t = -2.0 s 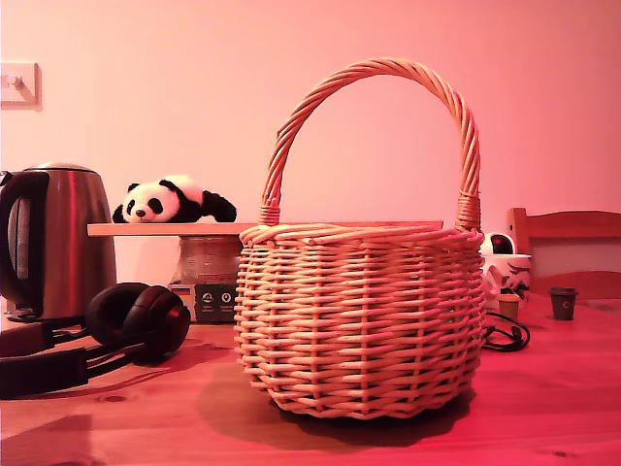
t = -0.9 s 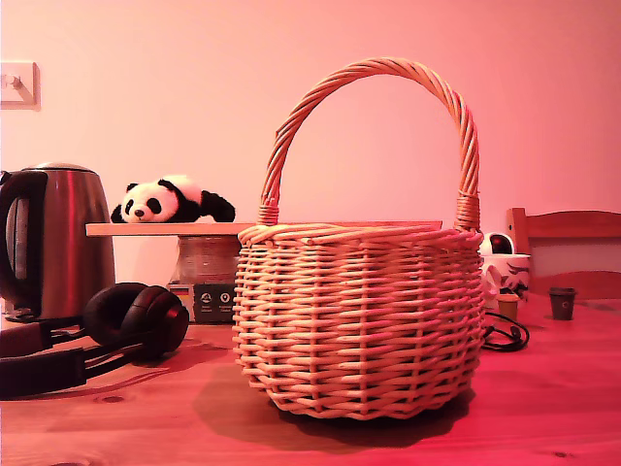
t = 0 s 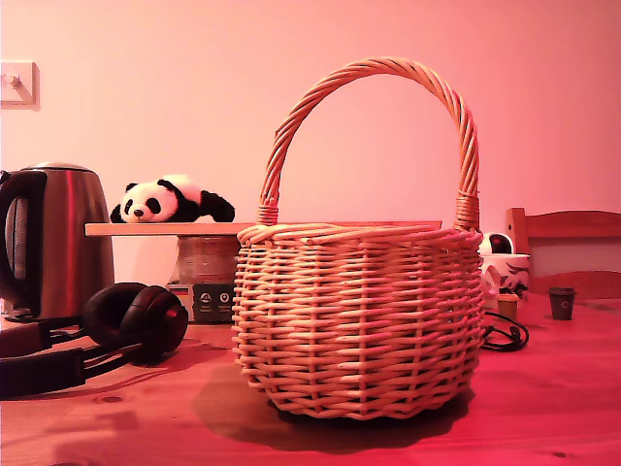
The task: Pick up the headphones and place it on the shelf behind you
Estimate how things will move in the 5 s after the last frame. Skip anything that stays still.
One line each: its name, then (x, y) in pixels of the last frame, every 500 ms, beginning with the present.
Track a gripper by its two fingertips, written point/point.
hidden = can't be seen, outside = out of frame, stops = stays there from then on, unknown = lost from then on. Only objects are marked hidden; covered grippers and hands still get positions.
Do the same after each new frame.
black headphones: (97, 341) (97, 341) (97, 341) (97, 341) (80, 346) (93, 296) (97, 249) (110, 182) (132, 122) (182, 110) (232, 98)
left gripper: outside (14, 313)/(37, 305) (27, 358)/(53, 342) (24, 390)/(52, 370) (22, 399)/(36, 387) (60, 327)/(70, 319) (64, 275)/(73, 268) (82, 204)/(91, 198) (115, 139)/(122, 133) (173, 124)/(180, 119) (232, 110)/(238, 105)
right gripper: outside (535, 72)/(525, 53) (530, 69)/(520, 50) (529, 68)/(519, 49) (529, 68)/(519, 49) (536, 50)/(528, 36) outside outside outside outside outside

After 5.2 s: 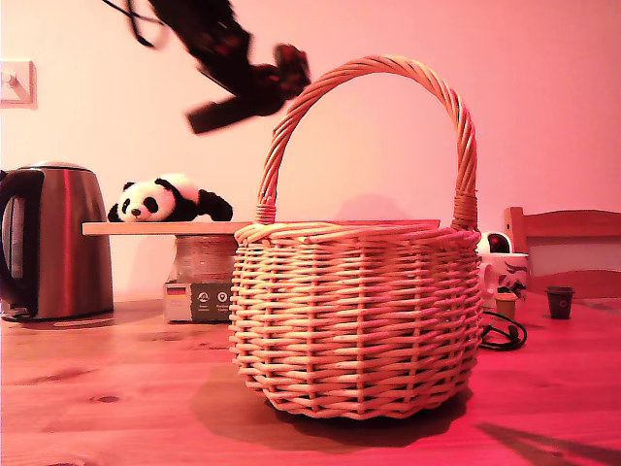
black headphones: (252, 93) (266, 122) (279, 150) (293, 179) (298, 190) (304, 202) stops
left gripper: (255, 104)/(261, 99) (272, 130)/(278, 126) (289, 157)/(295, 152) (306, 183)/(311, 179) (309, 183)/(315, 178) (312, 182)/(319, 177) (301, 135)/(307, 130) (281, 120)/(286, 115) (259, 122)/(264, 117) (236, 117)/(242, 113) (243, 120)/(249, 116)

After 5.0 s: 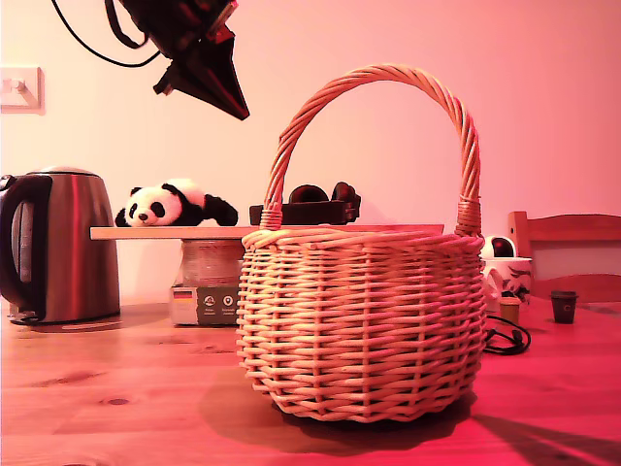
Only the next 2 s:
left gripper: (243, 120)/(249, 116) (206, 84)/(214, 79) (140, 96)/(147, 90) (109, 96)/(115, 88) (95, 79)/(101, 68)

